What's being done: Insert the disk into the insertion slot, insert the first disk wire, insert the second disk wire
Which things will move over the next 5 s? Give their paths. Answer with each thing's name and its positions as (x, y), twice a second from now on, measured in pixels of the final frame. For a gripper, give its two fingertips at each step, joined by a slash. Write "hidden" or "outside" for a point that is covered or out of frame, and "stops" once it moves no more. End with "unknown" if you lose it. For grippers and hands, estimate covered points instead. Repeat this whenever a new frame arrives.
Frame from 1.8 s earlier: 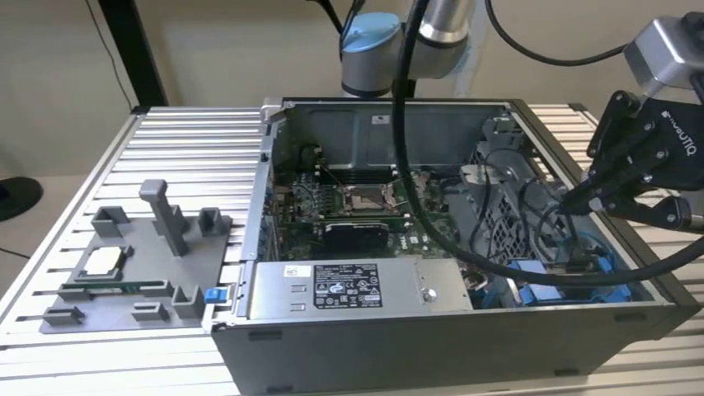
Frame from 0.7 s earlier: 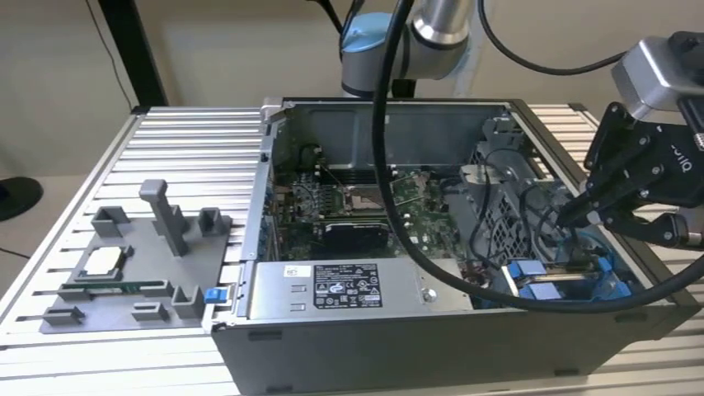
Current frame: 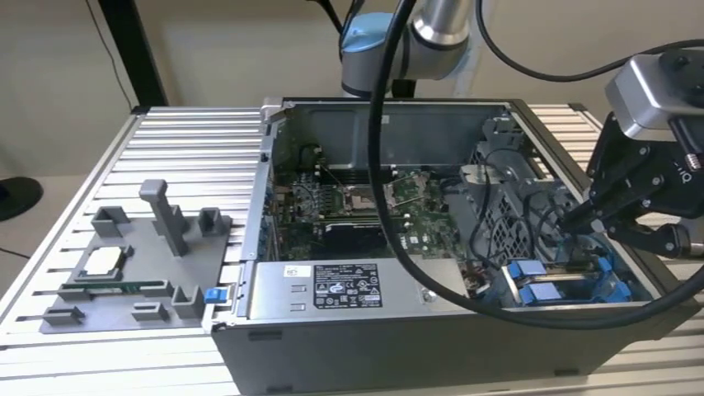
gripper: (577, 223)/(577, 223) (577, 228)/(577, 228) (577, 228)/(577, 228) (577, 229)/(577, 229) (576, 235)/(576, 235) (575, 240)/(575, 240) (574, 241)/(574, 241) (574, 241)/(574, 241) (574, 243)/(574, 243) (572, 247)/(572, 247) (569, 250)/(569, 250)

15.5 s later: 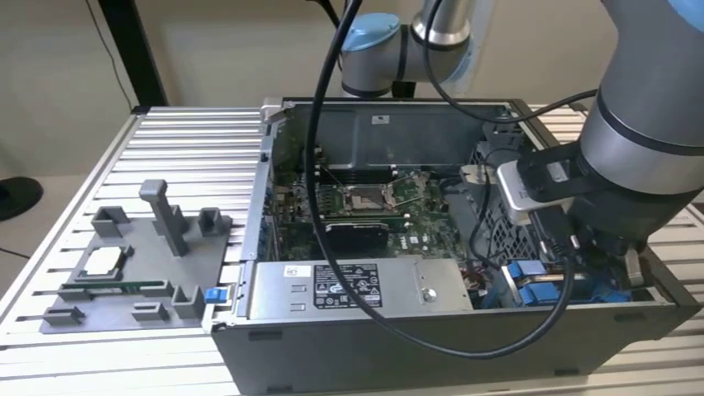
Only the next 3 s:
gripper: (575, 254)/(575, 254) (573, 254)/(573, 254) (572, 255)/(572, 255) (570, 258)/(570, 258) (568, 262)/(568, 262) (559, 214)/(596, 288) (568, 199)/(608, 275)

